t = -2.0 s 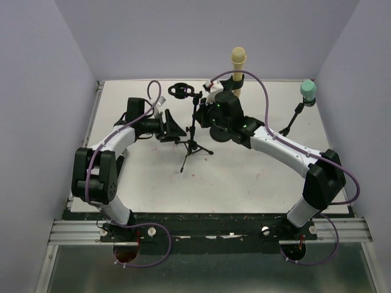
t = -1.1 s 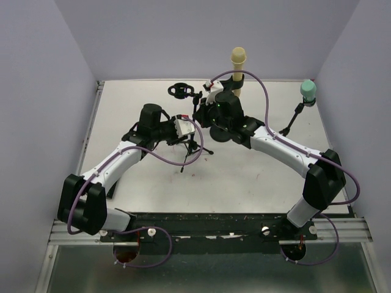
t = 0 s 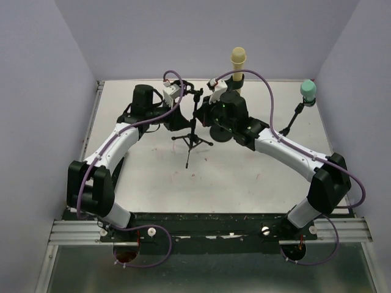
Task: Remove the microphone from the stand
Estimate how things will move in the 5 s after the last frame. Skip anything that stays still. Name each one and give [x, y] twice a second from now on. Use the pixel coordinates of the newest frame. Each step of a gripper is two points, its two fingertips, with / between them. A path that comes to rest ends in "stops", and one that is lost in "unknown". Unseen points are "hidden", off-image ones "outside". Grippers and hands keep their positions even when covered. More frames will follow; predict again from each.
black tripod stand with shock mount: [192, 120] [200, 139] [199, 143] [196, 138] [193, 135] [194, 136] [194, 132] [185, 105] [185, 97] [185, 110] [185, 110]
robot's left gripper: [190, 123]/[191, 124] [196, 139]/[197, 139] [195, 142]/[195, 141] [190, 138]/[191, 138] [189, 139]/[190, 140] [190, 142]/[191, 139] [176, 140]/[179, 126] [164, 136]/[170, 126] [162, 137]/[168, 128] [163, 140]/[169, 130] [160, 136]/[167, 129]
robot's right gripper: [195, 112]/[195, 112] [197, 120]/[197, 120] [195, 114]/[195, 114] [187, 118]/[190, 117] [187, 119]/[188, 118] [188, 120]/[189, 120] [187, 117]/[188, 117] [178, 95]/[179, 94] [177, 88]/[178, 88] [182, 108]/[195, 101] [209, 128]/[223, 117]

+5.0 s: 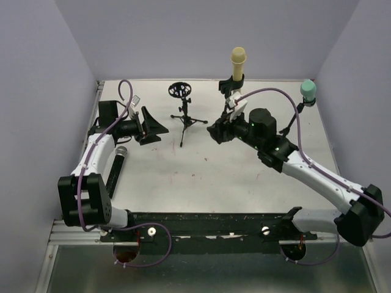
yellow microphone: [238, 70] [238, 70] [238, 70] [234, 70] [235, 74] [235, 80] [237, 85] [232, 92] [228, 100] [212, 103] [208, 104]
black round-base stand with clip: [225, 112] [225, 112] [225, 112] [224, 112] [223, 117] [223, 124] [223, 128] [222, 129] [205, 143] [201, 152] [199, 153]
robot's left gripper: [161, 137]/[168, 130] [159, 110]/[171, 120] [182, 114]/[192, 128] [182, 110]/[194, 124] [187, 106]/[198, 118] [214, 95]/[228, 113] [220, 99]/[228, 109] [214, 102]/[219, 114] [209, 108]/[211, 119] [203, 124]/[203, 133] [198, 128]/[199, 135]
robot's right gripper: [208, 128]/[221, 117] [235, 104]/[254, 90] [231, 79]/[252, 70] [226, 72]/[237, 66] [230, 75]/[238, 71] [230, 81]/[238, 77] [232, 86]/[240, 83] [222, 102]/[240, 89] [221, 118]/[234, 98] [220, 128]/[230, 106] [222, 134]/[230, 112]

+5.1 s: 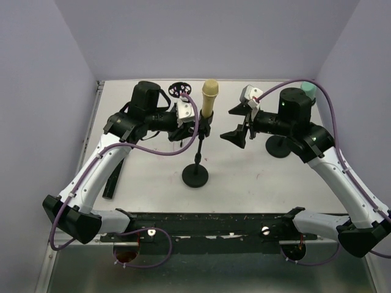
yellow microphone: [208, 104] [202, 108] [193, 115] [194, 117] [194, 118] [193, 118] [193, 118] [194, 109] [202, 72] [220, 56] [221, 57]
black round-base stand with clip: [199, 153] [193, 152] [189, 153] [189, 154] [189, 154] [189, 154] [189, 155] [191, 153] [201, 140] [213, 125] [211, 128]
robot's left gripper: [196, 126]/[198, 133] [178, 113]/[185, 133] [167, 128]/[178, 147] [171, 128]/[183, 145] [176, 134]/[187, 153] [184, 125]/[192, 142] [183, 125]/[190, 142] [186, 131]/[189, 139] [198, 116]/[203, 124] [209, 99]/[214, 109] [207, 91]/[216, 110]
robot's right gripper: [221, 134]/[228, 112] [214, 131]/[220, 110] [203, 128]/[205, 107] [192, 132]/[191, 113] [188, 123]/[188, 116] [188, 123]/[188, 115] [188, 123]/[188, 114] [188, 121]/[189, 113] [197, 68]/[202, 59] [213, 58]/[220, 51] [216, 55]/[224, 49]

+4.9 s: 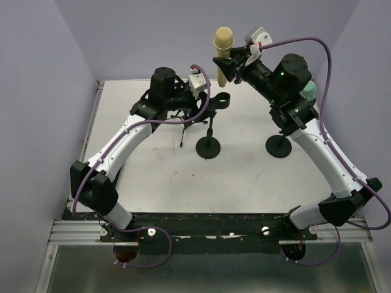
yellow microphone: [223, 54] [212, 69] [207, 72] [186, 54] hidden hidden [100, 153] [102, 160] [103, 164] stops
robot's left gripper: [209, 97]/[217, 112] [200, 70]/[213, 93] [209, 83]/[212, 90] [178, 58]/[185, 66] [103, 112]/[112, 116] [94, 153]/[102, 155] [94, 161]/[101, 162] [95, 168]/[102, 169] [94, 173]/[105, 174] [93, 172]/[105, 173] [84, 148]/[98, 148]
robot's right gripper: [216, 56]/[223, 49] [205, 70]/[210, 62] [200, 78]/[203, 70] [204, 106]/[213, 83] [214, 116]/[226, 94] [215, 119]/[226, 99] [215, 119]/[226, 98] [215, 120]/[226, 99] [215, 121]/[227, 99] [215, 121]/[227, 100] [214, 115]/[228, 96]

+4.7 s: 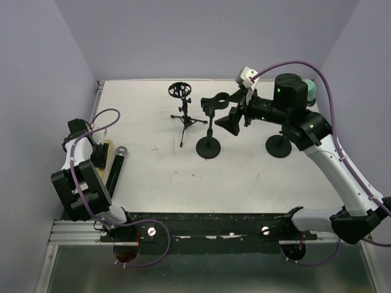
black round-base stand with clip: [211, 128] [211, 128] [211, 128] [211, 128] [213, 128] [215, 128] [216, 128] [217, 128] [218, 128] [218, 129] [210, 137]
robot's left gripper: [89, 167]/[102, 168] [108, 127]/[121, 129] [153, 126]/[163, 132] [167, 126]/[175, 133] [176, 123]/[183, 133] [190, 122]/[195, 133] [205, 125]/[209, 137] [213, 126]/[216, 135] [215, 124]/[219, 134] [220, 129]/[222, 133] [203, 142]/[204, 145]
robot's right gripper: [215, 121]/[227, 100] [213, 111]/[226, 92] [206, 111]/[215, 89] [209, 110]/[214, 94] [214, 118]/[217, 100] [216, 111]/[217, 104] [219, 116]/[220, 109] [219, 112]/[220, 105] [222, 109]/[224, 102] [230, 111]/[233, 105] [228, 113]/[231, 108]

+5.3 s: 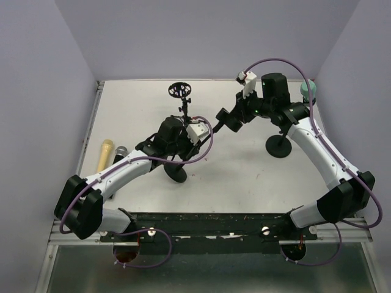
black round-base stand with clip: [201, 147] [215, 148] [218, 148] [219, 148] [220, 148] [212, 149] [203, 152] [201, 151] [200, 151] [199, 150] [197, 148]
robot's left gripper: [196, 148]/[198, 151] [197, 141]/[197, 141] [214, 129]/[219, 140] [214, 137]/[220, 146] [213, 150]/[216, 154] [206, 157]/[208, 159] [194, 156]/[196, 160] [192, 154]/[193, 158] [189, 158]/[191, 162] [188, 155]/[190, 159] [187, 152]/[189, 156]
robot's right gripper: [230, 114]/[230, 114] [228, 122]/[228, 122] [235, 114]/[241, 108] [247, 109]/[256, 104] [249, 107]/[259, 101] [242, 108]/[258, 97] [229, 122]/[242, 109] [228, 138]/[236, 124] [225, 138]/[229, 129] [220, 137]/[227, 128] [219, 135]/[222, 130]

